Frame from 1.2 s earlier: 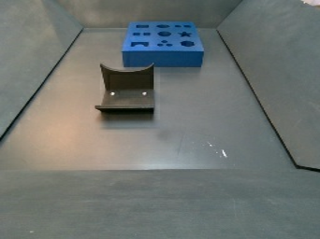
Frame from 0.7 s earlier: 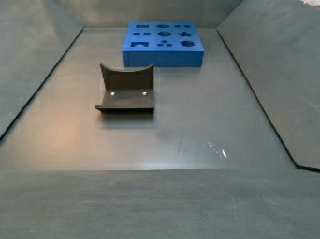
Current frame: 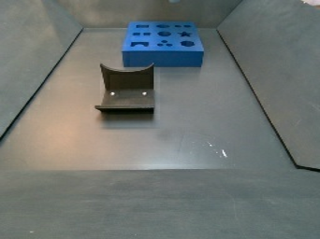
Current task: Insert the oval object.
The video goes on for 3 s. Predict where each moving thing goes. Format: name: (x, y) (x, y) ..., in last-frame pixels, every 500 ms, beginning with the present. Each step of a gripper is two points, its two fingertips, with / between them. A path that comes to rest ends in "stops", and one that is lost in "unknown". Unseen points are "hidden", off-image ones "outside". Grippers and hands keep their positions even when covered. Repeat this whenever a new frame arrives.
light blue oval peg: (174, 1) (174, 5) (173, 8) (173, 11) (166, 13) (162, 15) (161, 19)
robot gripper: outside outside (174, 1)/(172, 0) (171, 7)/(174, 3) (163, 9)/(169, 5) (158, 14)/(166, 10) (157, 20)/(165, 16)

